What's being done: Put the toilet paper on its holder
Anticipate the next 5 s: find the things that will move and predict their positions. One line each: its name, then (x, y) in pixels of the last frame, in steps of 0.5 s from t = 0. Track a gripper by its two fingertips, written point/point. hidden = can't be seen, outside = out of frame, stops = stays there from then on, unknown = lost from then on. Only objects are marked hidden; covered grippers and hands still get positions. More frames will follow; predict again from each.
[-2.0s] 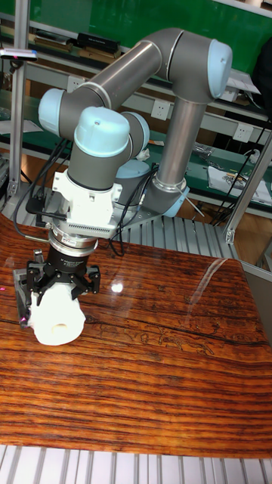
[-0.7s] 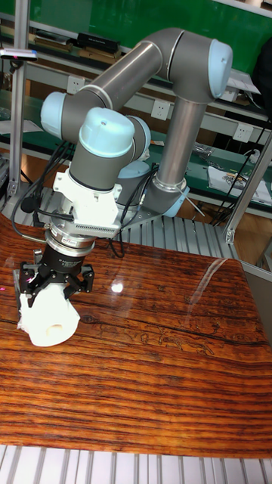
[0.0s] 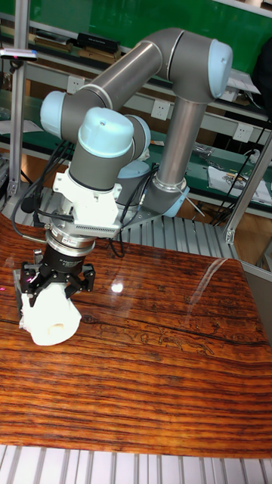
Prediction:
white toilet paper roll: (51, 314) (49, 315) (50, 315) (49, 315) (45, 314) (42, 313) (40, 314) (38, 315) (36, 316) (30, 317) (23, 318)
black two-finger gripper: (31, 306)/(68, 298) (30, 307)/(66, 298) (30, 307)/(66, 298) (30, 307)/(66, 298) (26, 305)/(63, 298) (23, 303)/(60, 297) (21, 304)/(59, 299) (20, 304)/(57, 300) (18, 305)/(56, 302) (11, 305)/(50, 302) (3, 305)/(43, 302)

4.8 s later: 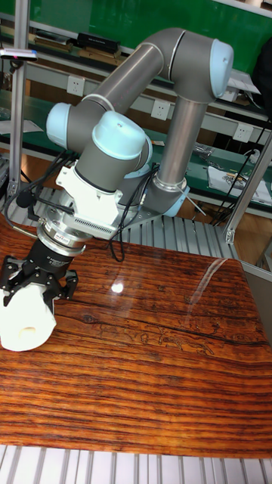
white toilet paper roll: (26, 318) (19, 317) (17, 321) (17, 322) (22, 319) (26, 316) (28, 315) (29, 315) (30, 315) (30, 314) (30, 312)
black two-finger gripper: (5, 306)/(46, 302) (0, 303)/(40, 302) (0, 305)/(38, 307) (2, 306)/(39, 309) (7, 303)/(45, 307) (12, 300)/(50, 305) (14, 299)/(53, 305) (15, 299)/(54, 305) (16, 300)/(54, 305) (16, 299)/(54, 304) (17, 297)/(54, 302)

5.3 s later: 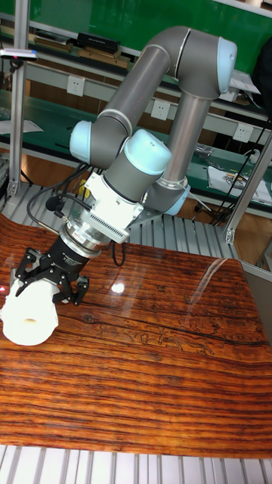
white toilet paper roll: (30, 311) (31, 308) (31, 304) (33, 300) (35, 296) (38, 291) (43, 287) (47, 283) (51, 279) (54, 275) (56, 272)
metal toilet paper holder: (34, 292) (34, 291) (34, 291) (34, 289) (36, 286) (38, 283) (40, 282) (44, 281) (47, 280) (49, 279) (50, 278)
black two-finger gripper: (17, 296)/(54, 301) (18, 292)/(54, 298) (18, 289)/(54, 295) (20, 285)/(54, 291) (22, 281)/(56, 287) (25, 277)/(58, 282) (29, 273)/(62, 278) (34, 269)/(65, 274) (38, 265)/(69, 270) (41, 261)/(71, 267) (44, 257)/(73, 263)

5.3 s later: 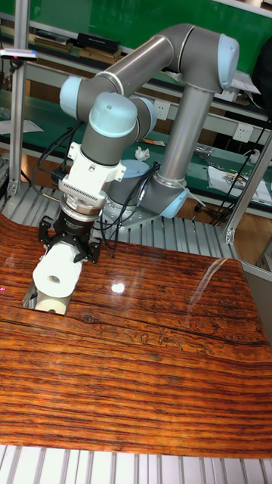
white toilet paper roll: (58, 270) (62, 270) (65, 271) (67, 271) (70, 271) (70, 270) (69, 269) stops
metal toilet paper holder: (51, 278) (54, 278) (57, 278) (60, 279) (62, 280) stops
black two-finger gripper: (45, 255)/(74, 261) (48, 255)/(78, 261) (51, 256)/(81, 261) (54, 258)/(83, 261) (56, 260)/(86, 261) (57, 259)/(89, 260) (57, 257)/(92, 258) (58, 255)/(95, 257) (60, 253)/(95, 256) (62, 252)/(95, 255) (76, 267)/(98, 270)

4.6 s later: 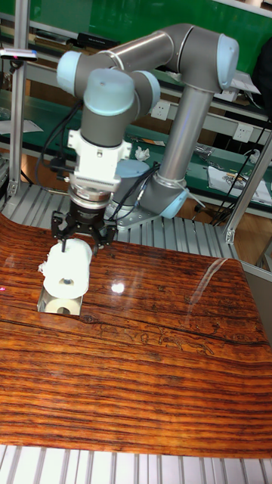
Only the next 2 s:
black two-finger gripper: (63, 251)/(95, 255) (79, 271)/(99, 273) (87, 287)/(97, 289) (80, 300)/(87, 301) (74, 312)/(77, 313)

